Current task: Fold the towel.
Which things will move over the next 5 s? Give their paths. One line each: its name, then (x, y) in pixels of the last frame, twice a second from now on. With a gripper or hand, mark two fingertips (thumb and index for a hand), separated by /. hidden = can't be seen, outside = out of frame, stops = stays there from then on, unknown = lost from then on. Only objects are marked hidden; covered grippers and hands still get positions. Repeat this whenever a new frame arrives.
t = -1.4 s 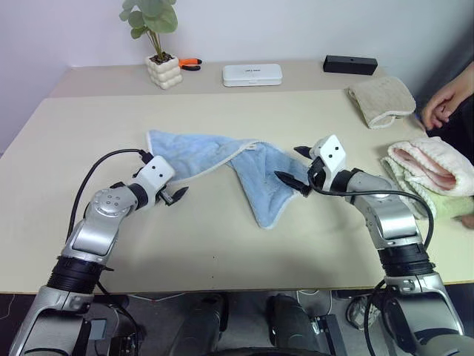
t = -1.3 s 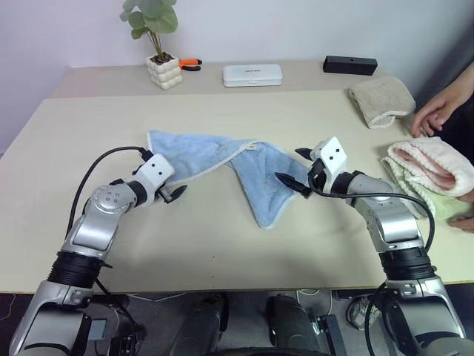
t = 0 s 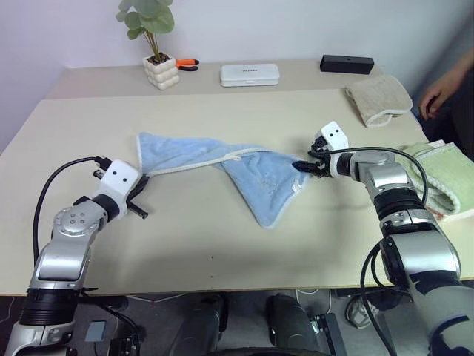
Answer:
light blue towel: (230, 169) (234, 166) (185, 65) (205, 172) (204, 172) (201, 171) (201, 171) (201, 171) (201, 171) (214, 170) (224, 172)
pink and white towel: (441, 184) (440, 182) (430, 182) stops
light green towel: (437, 177) (436, 176) (427, 173) stops
left gripper: (146, 174)/(149, 177) (139, 156)/(141, 158) (65, 33)/(69, 35) (91, 191)/(94, 194) (101, 174)/(104, 177) (95, 156)/(106, 160) (73, 149)/(97, 155) (148, 160)/(169, 175) (208, 179)/(224, 198) (207, 176)/(225, 194) (204, 176)/(221, 193)
right gripper: (294, 162)/(292, 165) (302, 144)/(300, 146) (313, 22)/(310, 26) (307, 166)/(305, 171) (295, 155)/(293, 159) (296, 132)/(290, 141) (313, 112)/(298, 129) (310, 159)/(292, 166) (284, 166)/(279, 162) (308, 165)/(304, 162) (275, 154)/(272, 156)
hand on the left: (432, 112)/(425, 119) (437, 73)/(430, 75) outside outside outside outside outside outside outside outside outside

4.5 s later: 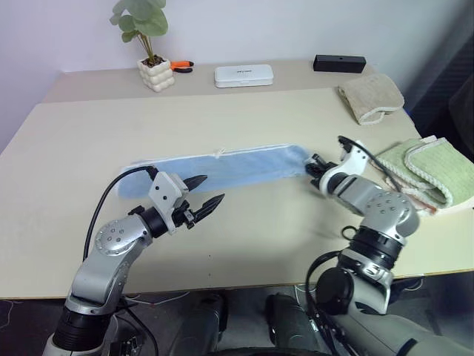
light blue towel: (214, 170) (224, 172) (216, 174) (216, 174) (216, 174) (216, 174) (208, 174) (178, 172) (193, 174) (194, 177) (194, 178)
left gripper: (207, 176)/(225, 194) (204, 176)/(221, 193) (200, 175)/(218, 192) (184, 170)/(204, 184) (157, 177)/(180, 182) (134, 209)/(155, 196) (144, 178)/(149, 172) (123, 164)/(127, 162) (193, 171)/(200, 174) (178, 165)/(193, 173) (157, 169)/(161, 171)
right gripper: (308, 165)/(304, 162) (275, 154)/(272, 156) (244, 173)/(241, 176) (251, 157)/(248, 162) (240, 166)/(237, 176) (233, 131)/(225, 168) (226, 144)/(220, 183) (244, 150)/(232, 185) (248, 154)/(235, 184) (240, 156)/(230, 175) (211, 169)/(205, 175)

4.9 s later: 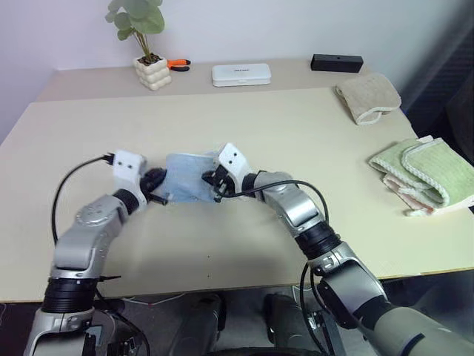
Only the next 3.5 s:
light blue towel: (194, 178) (194, 178) (194, 178) (229, 161) (309, 137) (342, 145) (344, 144) (351, 141)
left gripper: (163, 168)/(167, 171) (133, 172)/(138, 174) (135, 181)/(139, 183) (147, 180)/(152, 182) (167, 175)/(171, 177) (181, 171)/(185, 173) (162, 166)/(167, 168) (136, 163)/(141, 165)
right gripper: (205, 174)/(201, 177) (236, 151)/(218, 168) (215, 181)/(204, 181) (245, 157)/(242, 157) (321, 138)/(319, 138) (356, 143)/(354, 147) (331, 129)/(322, 141) (288, 131)/(269, 151)

